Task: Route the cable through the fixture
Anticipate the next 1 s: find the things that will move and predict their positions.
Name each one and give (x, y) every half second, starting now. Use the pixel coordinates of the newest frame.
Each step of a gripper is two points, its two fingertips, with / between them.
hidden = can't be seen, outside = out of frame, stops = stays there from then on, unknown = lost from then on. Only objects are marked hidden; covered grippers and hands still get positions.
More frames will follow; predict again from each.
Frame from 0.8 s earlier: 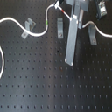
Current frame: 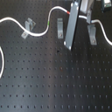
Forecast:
robot gripper: (89, 23)/(90, 20) (88, 24)/(89, 21) (86, 24)/(87, 21)

